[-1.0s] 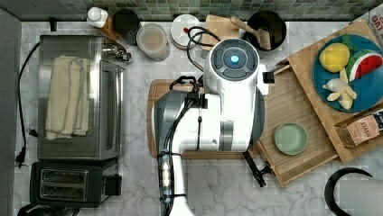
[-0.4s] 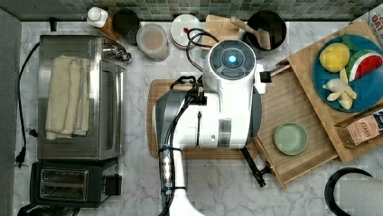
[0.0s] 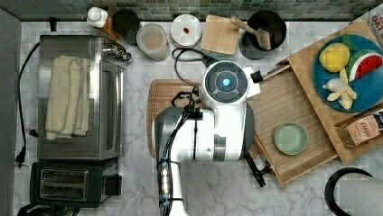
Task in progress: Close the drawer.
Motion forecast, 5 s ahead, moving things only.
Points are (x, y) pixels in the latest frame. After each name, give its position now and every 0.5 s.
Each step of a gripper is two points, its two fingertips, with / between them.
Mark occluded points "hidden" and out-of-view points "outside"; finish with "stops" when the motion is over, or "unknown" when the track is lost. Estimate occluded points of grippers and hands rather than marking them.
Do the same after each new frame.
wooden drawer with black handle: (285, 125) (285, 125) (285, 125) (285, 125) (285, 125) (285, 125) (285, 125) (285, 125) (285, 125) (291, 122) (302, 116)
small green bowl: (291, 138) (291, 138) (291, 138) (291, 138) (291, 138) (291, 138) (291, 138) (291, 138) (291, 138) (297, 135) (308, 129)
gripper: (217, 105)/(212, 103) (205, 125)/(200, 125) (214, 133)/(208, 135) (218, 132)/(214, 134) (221, 148)/(217, 150) (222, 160)/(218, 162) (227, 150)/(223, 153) (233, 156)/(229, 158) (235, 152)/(231, 155) (244, 148)/(240, 151) (249, 137)/(246, 140)

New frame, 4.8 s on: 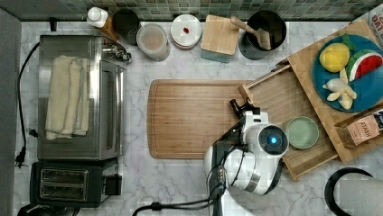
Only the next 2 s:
wooden drawer with black handle: (296, 119) (309, 112) (319, 106) (328, 101) (334, 98)
small green bowl: (302, 132) (314, 126) hidden hidden hidden
gripper: (246, 141)/(243, 144) (256, 125)/(253, 129) (280, 117)/(276, 120) (288, 115)/(284, 118) (293, 115)/(289, 118)

